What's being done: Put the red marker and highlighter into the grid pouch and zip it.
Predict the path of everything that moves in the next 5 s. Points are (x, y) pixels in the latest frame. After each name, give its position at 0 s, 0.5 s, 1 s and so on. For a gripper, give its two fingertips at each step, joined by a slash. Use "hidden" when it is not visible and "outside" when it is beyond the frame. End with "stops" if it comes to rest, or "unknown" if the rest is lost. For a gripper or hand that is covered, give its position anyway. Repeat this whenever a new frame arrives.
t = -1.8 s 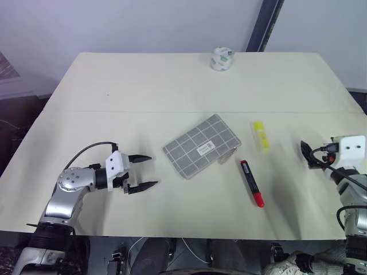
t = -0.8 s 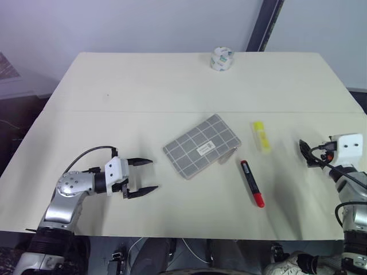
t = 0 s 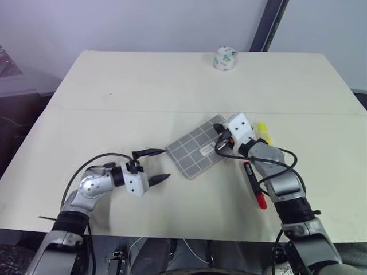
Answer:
gray grid pouch: (204, 147) (202, 146) (202, 143) (202, 140) (202, 138) (202, 138) (202, 136) (207, 135) (207, 132) (202, 127) (201, 121)
left gripper: (167, 150)/(170, 175) (188, 151)/(186, 175) (195, 155)/(189, 160) (195, 153)/(189, 158) (195, 151)/(189, 157) (195, 151)/(190, 157) (196, 150)/(190, 155) (200, 147)/(194, 153) (201, 143)/(195, 149) (197, 138)/(192, 144) (192, 130)/(190, 135)
right gripper: (216, 124)/(213, 125) (221, 129)/(219, 131) (222, 130)/(220, 132) (238, 131)/(224, 142) (237, 138)/(220, 151) (229, 146)/(220, 151) (212, 150)/(207, 152) (204, 156)/(199, 162) (214, 154)/(204, 168) (248, 144)/(234, 157) (267, 140)/(257, 142)

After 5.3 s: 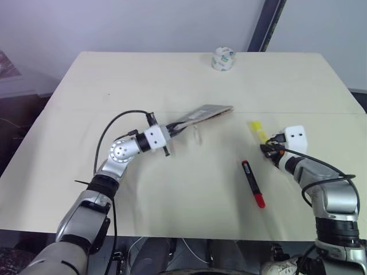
gray grid pouch: (202, 116) (209, 120) (212, 121) (213, 120) (213, 129) (214, 140) (213, 137) (207, 129) (207, 129) (210, 133) (214, 139)
yellow highlighter: (261, 135) (259, 124) (251, 129) (248, 129) (243, 138) (231, 146) (226, 147) hidden hidden hidden hidden
red and black marker: (252, 183) (252, 183) (252, 183) (252, 183) (252, 183) (252, 183) (252, 183) (252, 183) (250, 184) (240, 169) (224, 154)
left gripper: (188, 121)/(190, 124) (187, 118)/(191, 122) (188, 119)/(192, 123) (189, 120)/(193, 125) (191, 131)/(195, 136) (195, 140)/(196, 147) (192, 137)/(192, 143) (183, 132)/(185, 137) (184, 133)/(186, 137) (189, 137)/(189, 142) (195, 143)/(193, 149)
right gripper: (266, 142)/(260, 144) (270, 128)/(260, 135) (263, 132)/(253, 141) (259, 132)/(250, 141) (248, 137)/(244, 147) (228, 136)/(227, 151) (234, 141)/(224, 161) (255, 166)/(236, 181) (253, 188)/(248, 192) (243, 169)/(239, 173) (227, 151)/(223, 156)

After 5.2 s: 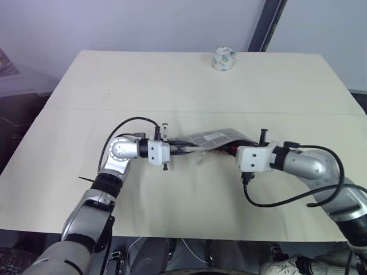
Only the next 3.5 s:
gray grid pouch: (216, 141) (215, 141) (214, 138) (216, 137) (218, 137) (217, 138) (208, 135) (202, 132)
left gripper: (197, 146)/(195, 151) (202, 148)/(198, 153) (203, 150)/(198, 154) (207, 146)/(201, 152) (208, 145)/(202, 151) (201, 144)/(196, 149) (181, 130)/(184, 142) (157, 118)/(167, 132)
right gripper: (220, 144)/(217, 149) (225, 152)/(214, 166) (231, 167)/(214, 186) (210, 155)/(203, 159) (223, 153)/(219, 155) (252, 150)/(248, 152) (257, 153)/(246, 163) (253, 162)/(239, 178)

